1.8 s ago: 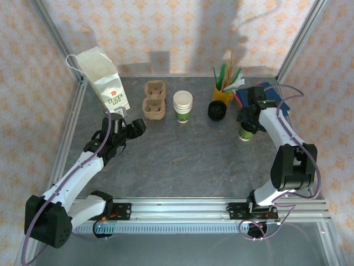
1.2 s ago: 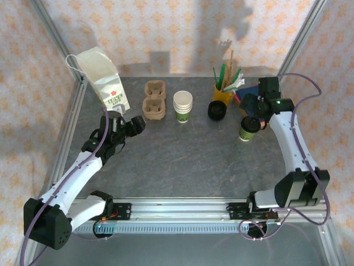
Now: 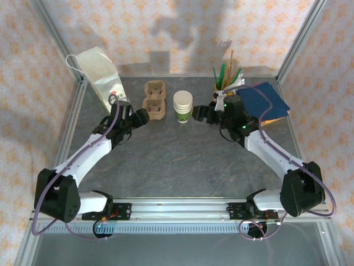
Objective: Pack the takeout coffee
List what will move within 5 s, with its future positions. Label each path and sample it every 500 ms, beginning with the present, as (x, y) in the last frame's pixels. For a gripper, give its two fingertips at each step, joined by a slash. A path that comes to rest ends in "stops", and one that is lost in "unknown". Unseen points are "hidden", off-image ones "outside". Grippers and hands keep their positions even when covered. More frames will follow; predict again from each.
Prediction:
brown pulp cup carrier: (154, 99) (154, 99) (154, 99) (154, 99) (154, 99) (154, 98) (155, 97) (155, 96) (154, 92) (149, 83) (149, 94)
robot's left gripper: (132, 120)/(145, 114) (131, 110)/(144, 103) (134, 109)/(145, 102) (139, 111)/(147, 106) (142, 111)/(148, 107) (143, 109)/(148, 106) (146, 107)/(149, 104) (145, 101)/(147, 100) (146, 97)/(146, 97) (139, 86)/(139, 86) (136, 99)/(136, 99)
robot's right gripper: (194, 110)/(207, 111) (191, 119)/(205, 118) (192, 119)/(206, 118) (193, 118)/(207, 118) (193, 119)/(207, 118) (193, 119)/(207, 118) (194, 119)/(208, 118) (194, 119)/(208, 119) (194, 119)/(208, 119) (195, 116)/(209, 115) (185, 108)/(198, 104)

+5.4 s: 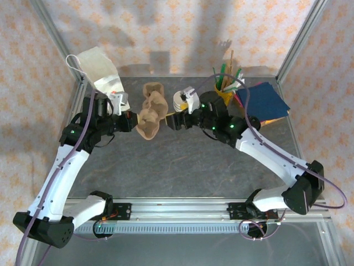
brown pulp cup carrier: (152, 115) (156, 123) (156, 124) (157, 125) (157, 125) (158, 125) (158, 125) (159, 127) (165, 131) (169, 133) (171, 134)
robot's left gripper: (138, 117)/(138, 117) (141, 124)/(141, 124) (142, 125)/(142, 126) (143, 125)/(143, 125) (143, 125)/(143, 125) (143, 126)/(143, 126) (143, 126)/(144, 126) (133, 117)/(143, 118) (105, 94)/(122, 92) (72, 79)/(90, 68) (72, 82)/(86, 72)
robot's right gripper: (167, 116)/(180, 107) (159, 128)/(172, 117) (156, 130)/(169, 119) (155, 130)/(166, 120) (154, 131)/(164, 121) (156, 129)/(163, 123) (157, 128)/(162, 123) (159, 130)/(163, 126) (165, 132)/(169, 128) (171, 135)/(175, 132) (173, 136)/(177, 133)

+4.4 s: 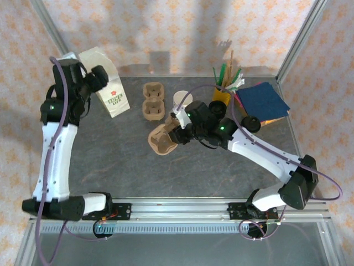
brown pulp cup carrier: (169, 132) (170, 134) (172, 135) (172, 135) (172, 134) (173, 132) (174, 125) (176, 121) (167, 118) (162, 118) (164, 124)
white printed paper bag: (103, 82) (103, 82) (103, 82) (103, 86) (102, 92) (105, 99) (125, 115) (147, 135) (157, 140) (163, 144) (164, 144)
robot's left gripper: (80, 81)/(99, 72) (70, 82)/(84, 71) (72, 79)/(85, 70) (80, 82)/(91, 75) (88, 81)/(88, 81) (87, 99)/(87, 99) (108, 119)/(108, 119) (128, 134)/(128, 134) (144, 138)/(144, 138) stops
robot's right gripper: (170, 134)/(174, 131) (173, 135)/(176, 132) (174, 136)/(177, 134) (173, 136)/(177, 133) (174, 135)/(177, 133) (175, 134)/(178, 131) (178, 127)/(181, 124) (180, 122)/(184, 118) (173, 114)/(176, 111) (162, 118)/(165, 115) (165, 125)/(169, 122)

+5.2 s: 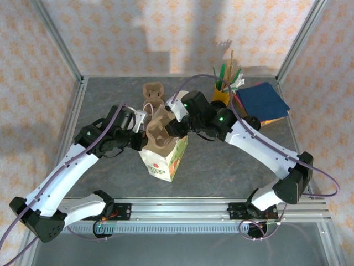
brown pulp cup carrier: (165, 126) (168, 136) (169, 142) (170, 146) (170, 149) stops
robot's left gripper: (147, 139)/(147, 139) (147, 138)/(148, 138) (149, 137)/(149, 137) (150, 136)/(150, 136) (151, 136)/(152, 136) (152, 136)/(152, 136) (152, 136)/(152, 136) (152, 136)/(152, 136) (149, 132)/(156, 135) (139, 120)/(152, 125) (137, 117)/(152, 121)
robot's right gripper: (167, 128)/(170, 125) (171, 134)/(174, 131) (170, 145)/(172, 142) (171, 147)/(174, 144) (173, 149)/(176, 146) (170, 152)/(178, 143) (166, 145)/(176, 135) (161, 128)/(176, 120) (183, 112)/(199, 115) (188, 119)/(197, 122) (189, 124)/(191, 125)

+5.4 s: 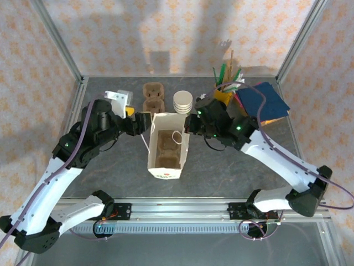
brown pulp cup carrier: (169, 149) (173, 148) (176, 147) (178, 151) (180, 154) (180, 158) (181, 160) (182, 157) (182, 157) (181, 158) (181, 159)
white printed paper bag: (168, 146) (170, 147) (172, 149) (174, 149) (176, 150) (178, 153) (181, 155) stops
robot's left gripper: (133, 110)/(149, 113) (120, 101)/(138, 104) (134, 98)/(147, 100) (162, 113)/(171, 114) (173, 130)/(178, 131) (178, 134)/(182, 135) (183, 142)/(186, 142) (182, 130)/(189, 131) (182, 130)/(186, 130) (185, 138)/(188, 139) (188, 146)/(191, 146)
robot's right gripper: (187, 122)/(187, 122) (184, 125)/(184, 125) (184, 119)/(184, 119) (186, 116)/(186, 116) (192, 122)/(192, 122) (200, 127)/(200, 127) (206, 128)/(206, 128) (207, 128)/(207, 128) (207, 129)/(207, 129) stops

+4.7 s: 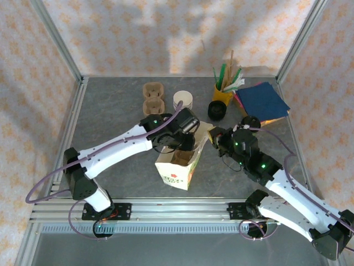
white printed paper bag: (182, 155) (182, 155) (183, 155) (184, 154) (184, 153) (184, 152) (185, 151) stops
robot's left gripper: (187, 143)/(190, 144) (187, 146)/(191, 147) (191, 146)/(194, 147) (184, 155)/(186, 156) (186, 160)/(187, 161) (188, 166)/(189, 167) (189, 168)/(189, 168) (190, 167)/(190, 167) (190, 163)/(190, 163) (191, 148)/(191, 148) (191, 130)/(192, 131)

